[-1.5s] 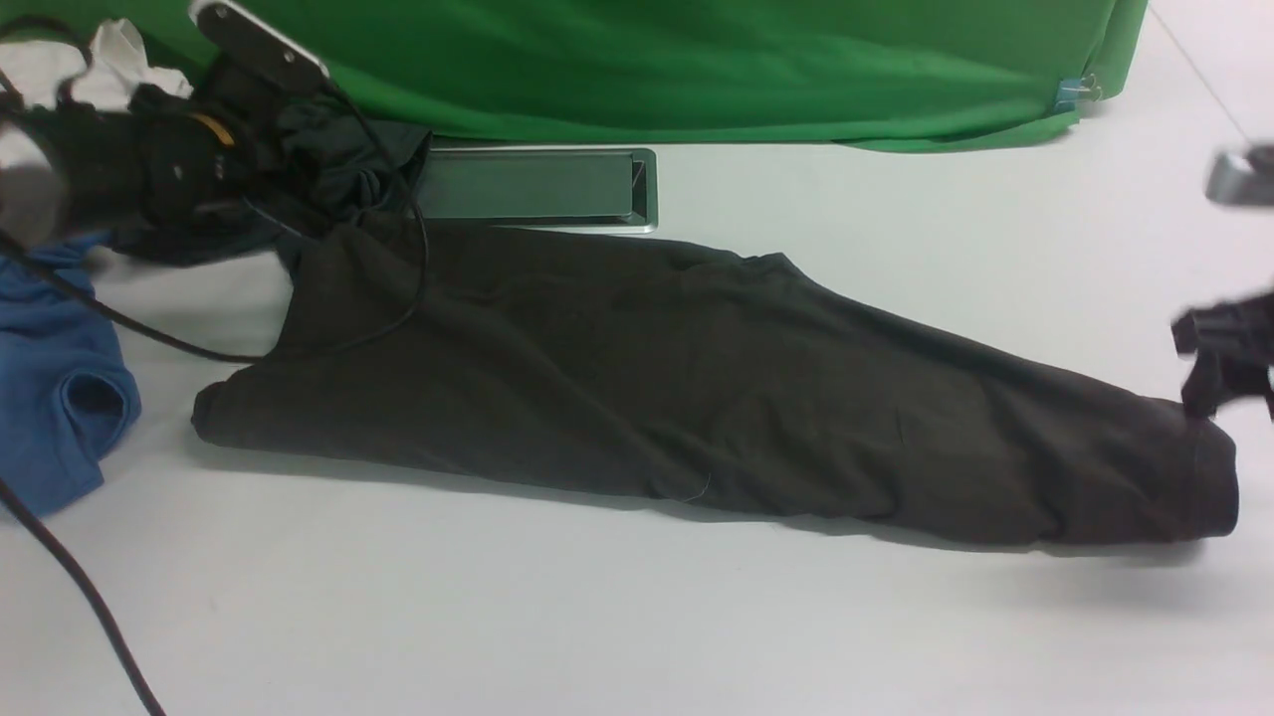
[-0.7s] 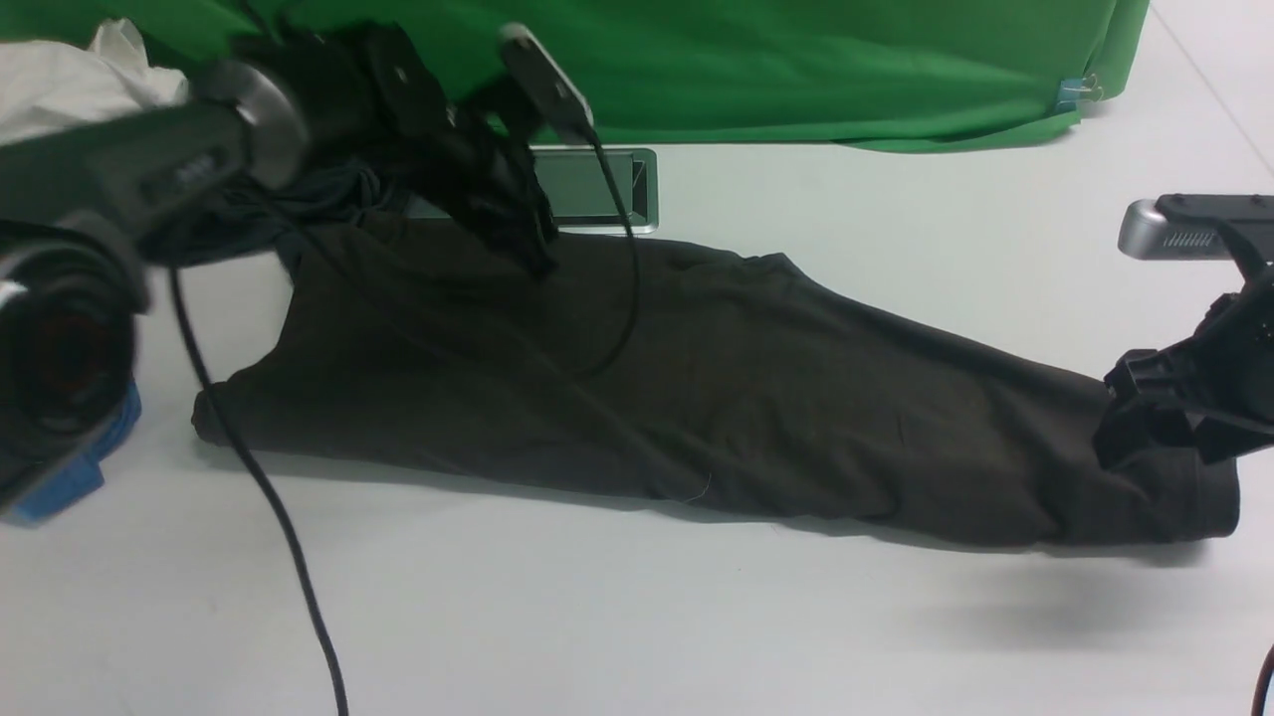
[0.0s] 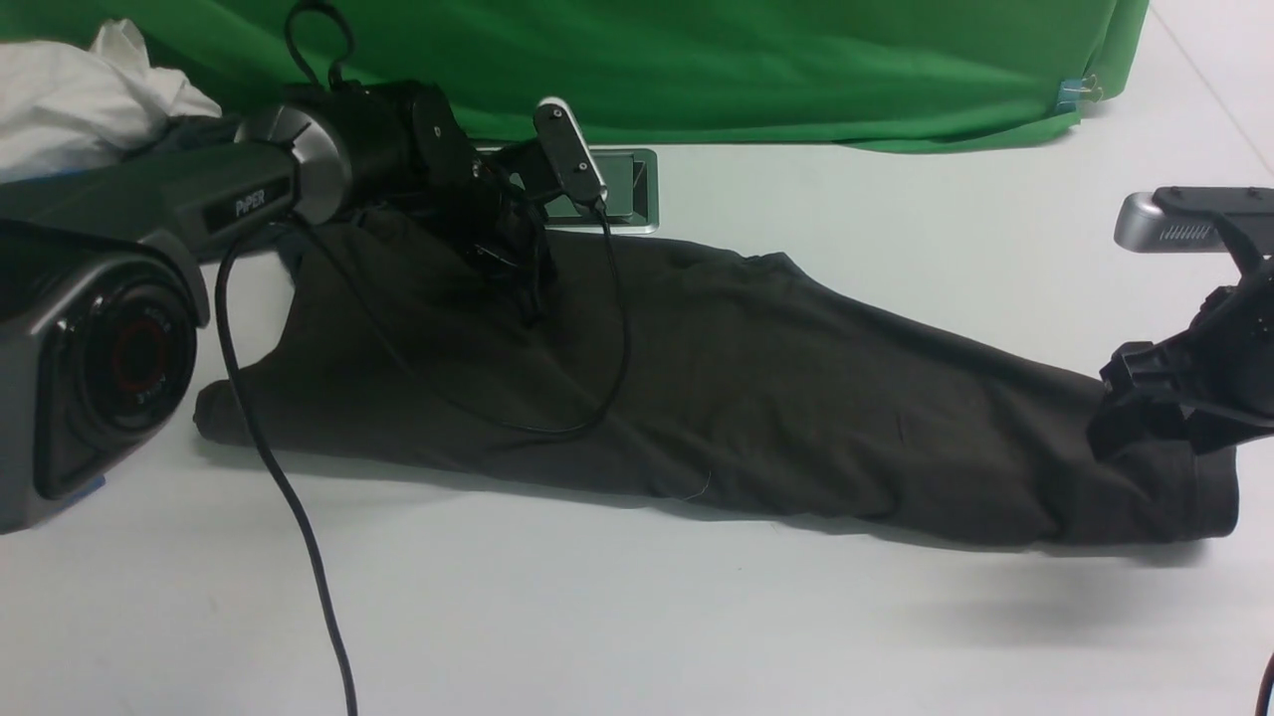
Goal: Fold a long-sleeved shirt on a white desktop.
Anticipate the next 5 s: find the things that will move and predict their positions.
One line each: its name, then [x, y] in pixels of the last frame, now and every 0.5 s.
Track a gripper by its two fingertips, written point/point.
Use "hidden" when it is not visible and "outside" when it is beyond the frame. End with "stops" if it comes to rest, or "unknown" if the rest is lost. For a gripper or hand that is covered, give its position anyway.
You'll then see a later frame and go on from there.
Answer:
robot's left gripper: [541, 269]/[544, 278] [537, 194]/[538, 196] [542, 211]/[556, 242] [528, 258]/[542, 297] [537, 267]/[537, 269] [533, 239]/[534, 242] [466, 117]/[468, 118] [326, 259]/[328, 261] [323, 298]/[326, 300] stops
robot's right gripper: [1099, 445]/[1184, 442] [1098, 438]/[1182, 435] [1097, 437]/[1181, 434] [1097, 438]/[1181, 433] [1097, 434]/[1180, 430] [1047, 406]/[1124, 404] [703, 191]/[745, 151] [653, 278]/[681, 227] [652, 307]/[668, 276] [670, 239]/[671, 236] [700, 186]/[707, 175]

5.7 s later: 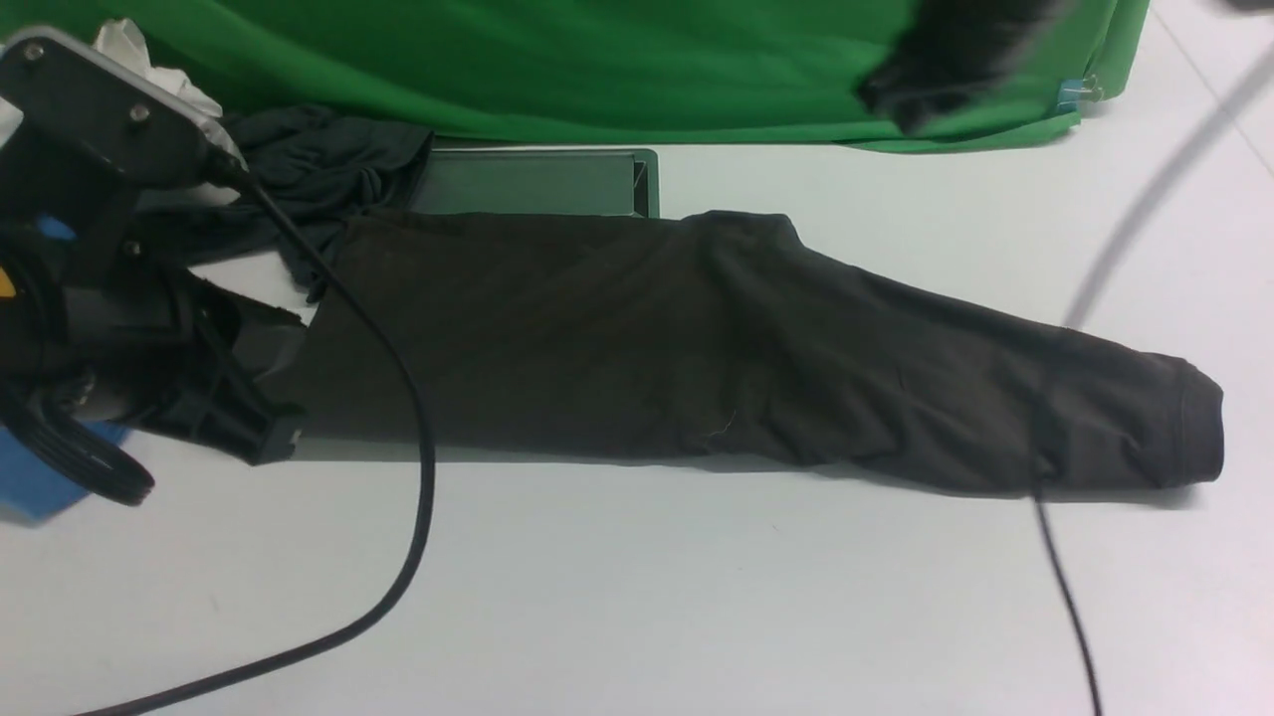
dark gray long-sleeved shirt: [675, 356] [675, 356] [675, 356] [706, 365] [850, 369] [859, 335] [733, 342] [717, 360] [693, 374] stops
robot's left gripper: [279, 333]/[282, 335] [308, 350]/[311, 352] [310, 349]/[312, 350] [310, 349]/[313, 350] [318, 348]/[321, 350] [324, 354]/[327, 356] [322, 355]/[325, 357] [322, 355]/[325, 357] [334, 338]/[337, 340] [505, 255]/[507, 256] [683, 372]/[685, 373]
robot's right gripper: [899, 118]/[912, 112] [1166, 375]/outside [1122, 399]/[1206, 424] [1100, 416]/[1123, 420] outside [1035, 16]/[1045, 19] [636, 99]/[646, 102] [539, 173]/[579, 184] [802, 147]/[815, 143] [885, 421]/[887, 421] [935, 242]/[937, 242]

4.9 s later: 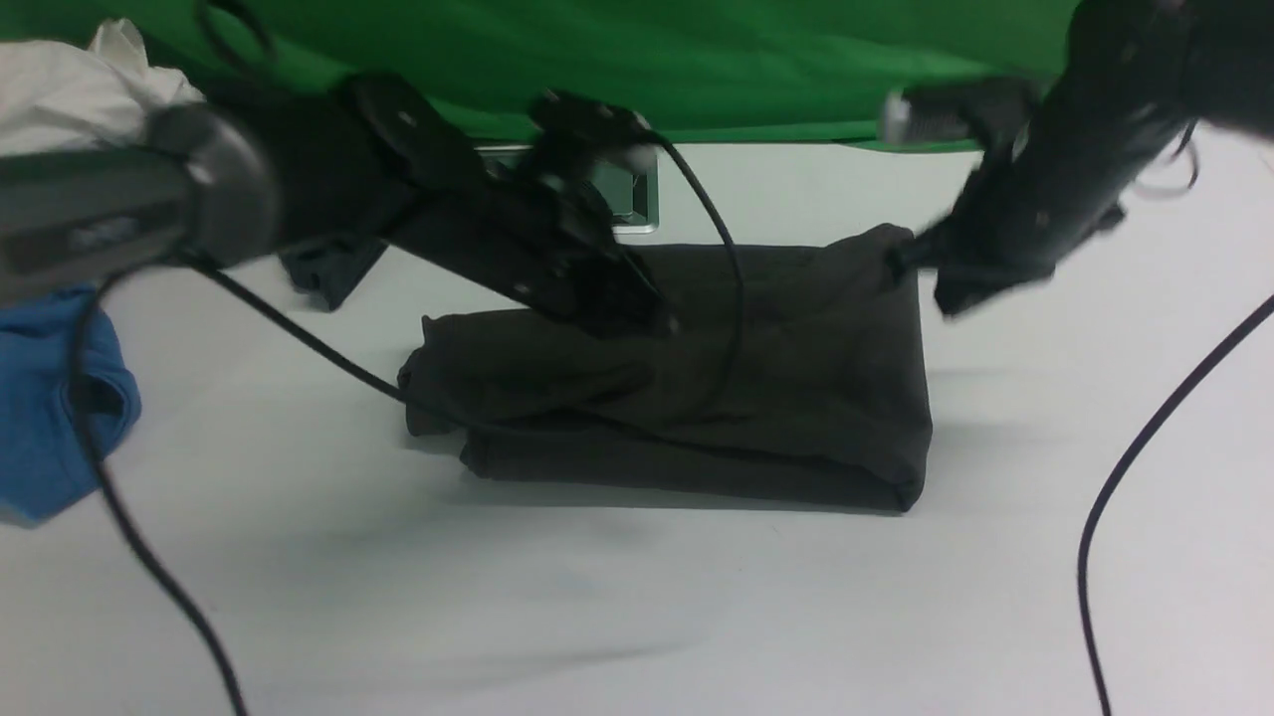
robot's left gripper: [666, 320]/[667, 321] [686, 440]/[687, 441] [600, 153]/[602, 155] [231, 450]/[235, 454] [177, 559]/[181, 562] [172, 560]/[176, 563] [172, 560]/[176, 563] [172, 560]/[176, 563] [172, 560]/[176, 563] [172, 560]/[176, 563] [43, 519]/[48, 521]
robot's right gripper: [944, 302]/[946, 301] [887, 272]/[889, 271] [889, 232]/[891, 231] [1127, 97]/[1131, 96] outside outside outside outside outside stops

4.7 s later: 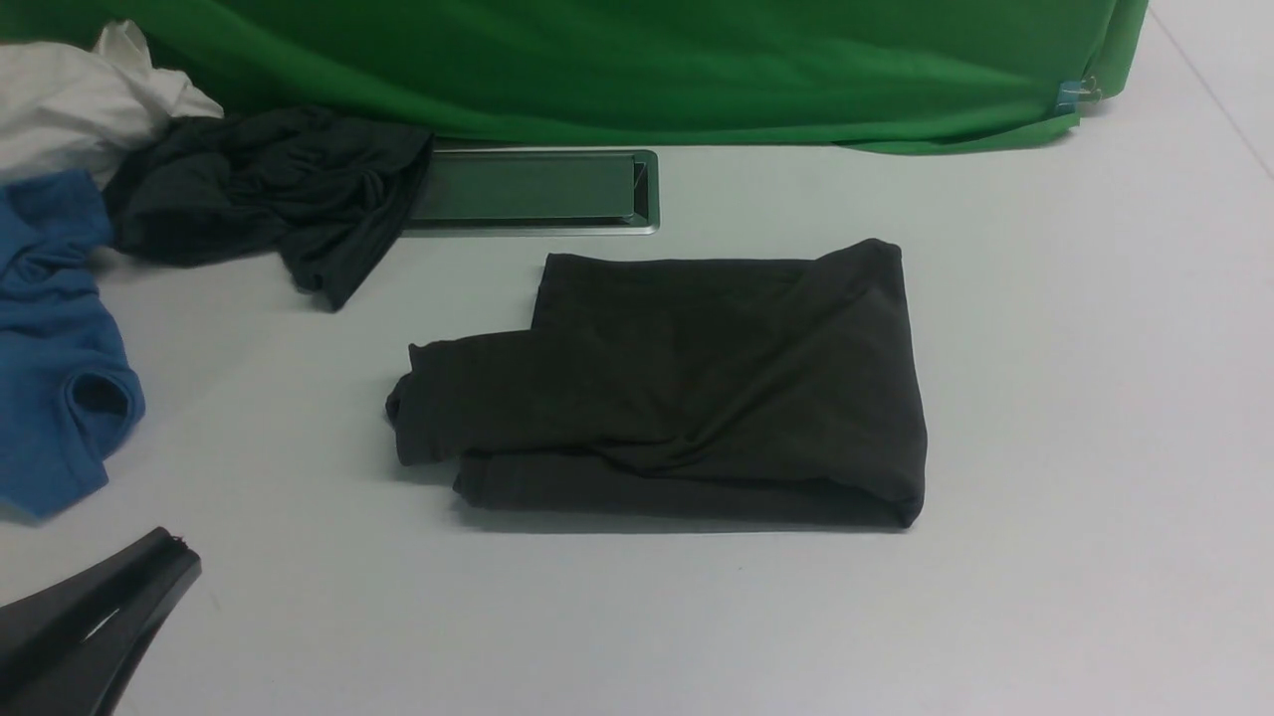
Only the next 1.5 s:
robot's left gripper: [170, 559]/[174, 562] [7, 537]/[12, 538] [86, 611]/[90, 611] [77, 605]/[81, 605]

